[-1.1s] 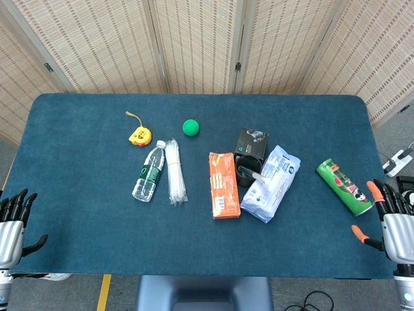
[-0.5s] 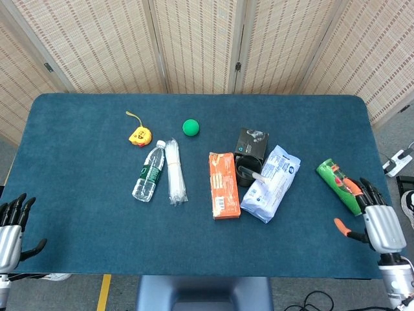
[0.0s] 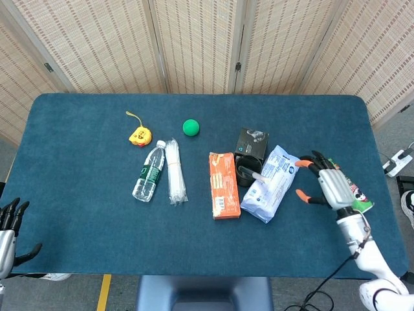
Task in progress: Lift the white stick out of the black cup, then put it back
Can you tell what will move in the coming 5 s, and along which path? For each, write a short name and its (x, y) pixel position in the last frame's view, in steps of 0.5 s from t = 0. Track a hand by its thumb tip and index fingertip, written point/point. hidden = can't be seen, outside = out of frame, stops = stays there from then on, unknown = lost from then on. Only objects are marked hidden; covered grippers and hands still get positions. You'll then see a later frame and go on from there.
white translucent stick: (254, 174) (254, 174) (254, 174) (254, 172) (257, 165) (269, 155) (279, 154) (284, 157) (281, 157) (284, 156) (277, 154)
left robot hand: (41, 245)/(28, 202) (40, 245)/(27, 202) (41, 245)/(28, 202) (40, 246)/(27, 203) (40, 245)/(28, 203) (44, 243)/(32, 201) (46, 243)/(34, 200) stops
right robot hand: (298, 190)/(296, 164) (271, 186)/(268, 165) (257, 182)/(255, 168) (256, 178)/(254, 168) (258, 168)/(256, 161) (271, 159)/(269, 150) (281, 158)/(279, 148) (286, 161)/(284, 152) (284, 160)/(282, 151) (284, 160)/(282, 151) (280, 157)/(278, 148)

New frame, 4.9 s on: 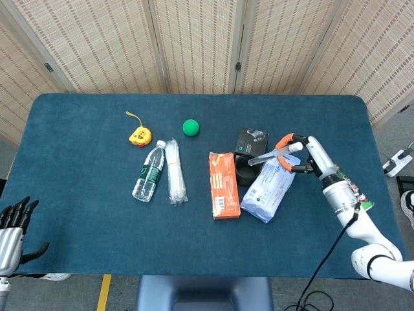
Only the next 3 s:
white translucent stick: (276, 154) (280, 153) (267, 154) (255, 160) (252, 166) (259, 169) (259, 169)
right robot hand: (279, 157)/(277, 148) (281, 158)/(280, 149) (270, 157)/(268, 149) (256, 164)/(255, 156) (255, 171)/(252, 154) (285, 180)/(286, 137) (323, 194)/(327, 155)

